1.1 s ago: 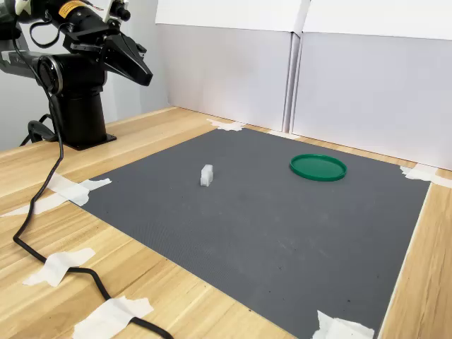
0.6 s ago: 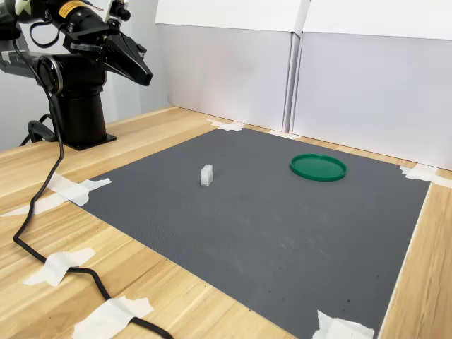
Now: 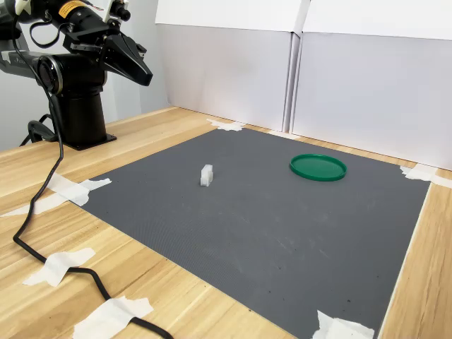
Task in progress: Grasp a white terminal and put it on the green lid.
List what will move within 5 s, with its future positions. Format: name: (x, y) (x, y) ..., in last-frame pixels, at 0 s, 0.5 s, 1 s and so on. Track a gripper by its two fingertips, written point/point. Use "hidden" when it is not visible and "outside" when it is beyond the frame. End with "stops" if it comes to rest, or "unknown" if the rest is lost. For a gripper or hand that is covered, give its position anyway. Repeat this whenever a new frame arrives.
black robot gripper: (147, 81)/(150, 78) (156, 59)/(159, 57) (161, 61)/(164, 58) (179, 65)/(181, 63) (198, 78)/(200, 75) (202, 106)/(204, 103) (194, 131)/(197, 126) (196, 147)/(201, 138) (195, 166)/(202, 152) (202, 179)/(208, 164) (201, 188)/(207, 174)

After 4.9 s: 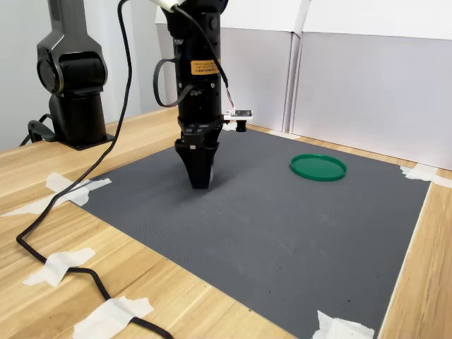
white terminal: (207, 175) hidden hidden hidden hidden hidden (307, 159) stops
black robot gripper: (201, 188)/(207, 173) (203, 186)/(206, 179) (248, 131)/(248, 126) (300, 119)/(288, 114) (313, 154)/(299, 148) (314, 135)/(300, 129) (315, 115)/(300, 111) (277, 74)/(271, 72) (223, 52)/(222, 50) (192, 64)/(190, 62) (178, 73)/(177, 71)

